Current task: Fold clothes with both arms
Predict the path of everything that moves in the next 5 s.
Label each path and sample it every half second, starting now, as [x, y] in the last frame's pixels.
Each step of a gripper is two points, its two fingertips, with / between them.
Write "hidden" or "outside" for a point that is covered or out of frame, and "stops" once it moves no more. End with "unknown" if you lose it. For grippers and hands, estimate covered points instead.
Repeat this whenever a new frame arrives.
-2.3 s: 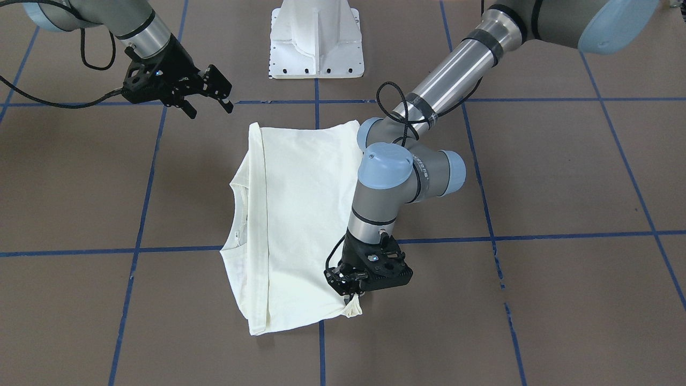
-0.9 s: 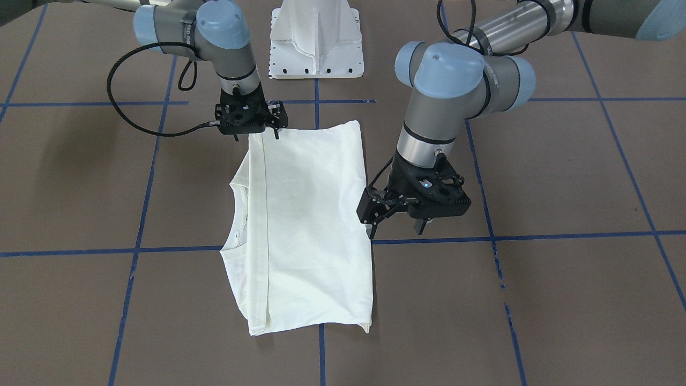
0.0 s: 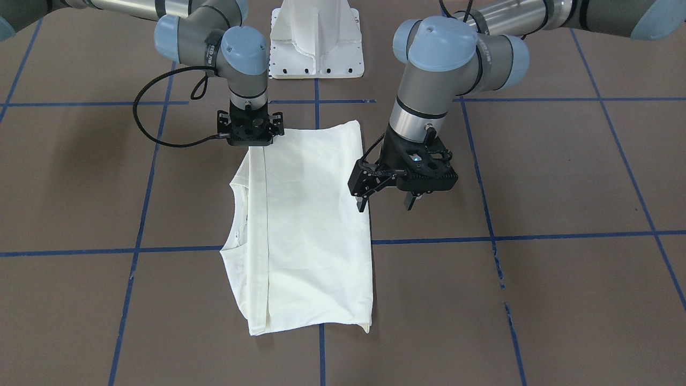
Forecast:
robot's left gripper: [405, 208]/[361, 209] [402, 206]/[358, 207] [399, 204]/[356, 205] [395, 202]/[352, 202] [391, 199]/[348, 199] [386, 191]/[345, 191] [366, 146]/[334, 150] [361, 128]/[333, 137] [362, 126]/[337, 135] [356, 129]/[343, 134] [349, 127]/[348, 128]
robot's right gripper: [270, 141]/[235, 141] [265, 142]/[229, 141] [258, 145]/[223, 143] [246, 150]/[210, 148] [221, 156]/[183, 153] [232, 156]/[190, 157] [250, 143]/[209, 147] stops

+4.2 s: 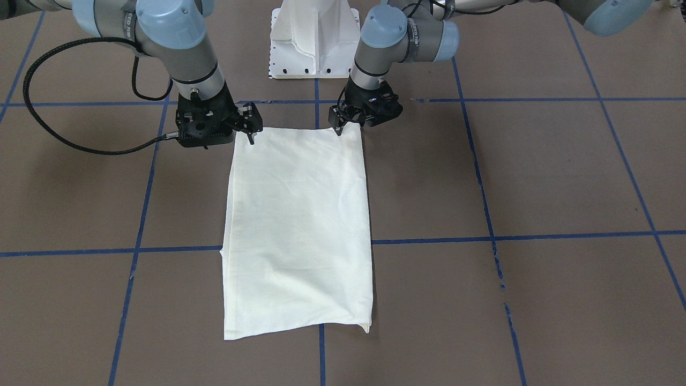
white T-shirt: [297, 231] [298, 229] [299, 228] [300, 226] [300, 226] [300, 226] [300, 225] [299, 224] [301, 218] [305, 201] [309, 179]
robot's left gripper: [361, 126]/[337, 134] [355, 129]/[345, 133] [347, 123]/[346, 123] [345, 117]/[343, 118] [343, 117]/[342, 118] [342, 116]/[341, 117] [342, 116]/[340, 117] [342, 116]/[340, 116] [342, 113]/[341, 114] [342, 86]/[340, 86] [338, 66]/[336, 66]
robot's right gripper: [251, 142]/[209, 146] [250, 142]/[209, 147] [256, 140]/[216, 139] [271, 133]/[238, 123] [267, 135]/[239, 121] [265, 138]/[238, 124] [261, 140]/[242, 130] [257, 138]/[255, 137] [263, 135]/[261, 133] [269, 103]/[266, 103] [271, 100]/[269, 100]

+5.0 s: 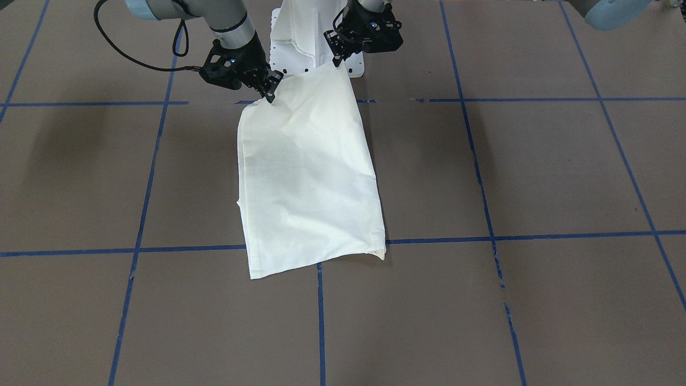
white T-shirt: [309, 178] [311, 196] [314, 213] [316, 229] [316, 231] [313, 232] [311, 234] [311, 234] [311, 233] [312, 231] [311, 221]
robot's left gripper: [338, 67]/[336, 67] [349, 99]/[347, 99] [361, 168]/[359, 169] [372, 211]/[370, 212] [372, 224]/[368, 226] [392, 225]/[360, 236] [382, 213]/[351, 216] [366, 206]/[337, 206] [357, 198]/[327, 195] [357, 173]/[328, 168] [344, 152]/[316, 144]
robot's right gripper: [271, 102]/[268, 101] [260, 152]/[258, 151] [265, 212]/[263, 210] [273, 243]/[271, 241] [272, 255]/[268, 252] [261, 274]/[233, 256] [231, 277]/[195, 259] [223, 279]/[186, 261] [223, 279]/[185, 262] stops

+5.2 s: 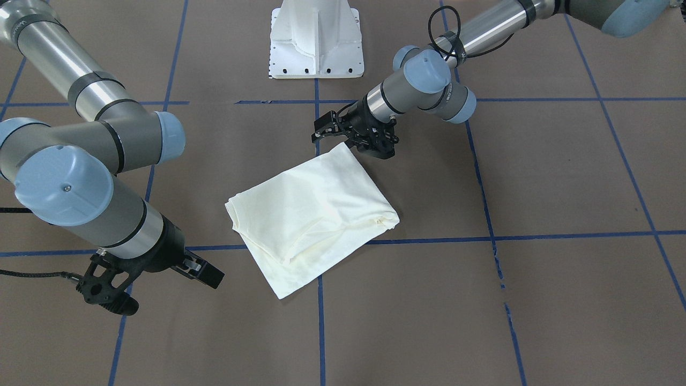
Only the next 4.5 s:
robot's left gripper: [342, 149]/[313, 141] [357, 139]/[329, 130] [424, 137]/[389, 127] [617, 162]/[565, 152] outside outside outside outside stops
robot's right gripper: [217, 282]/[179, 263] [196, 286]/[158, 268] [88, 273]/[41, 265] outside outside outside outside outside outside outside

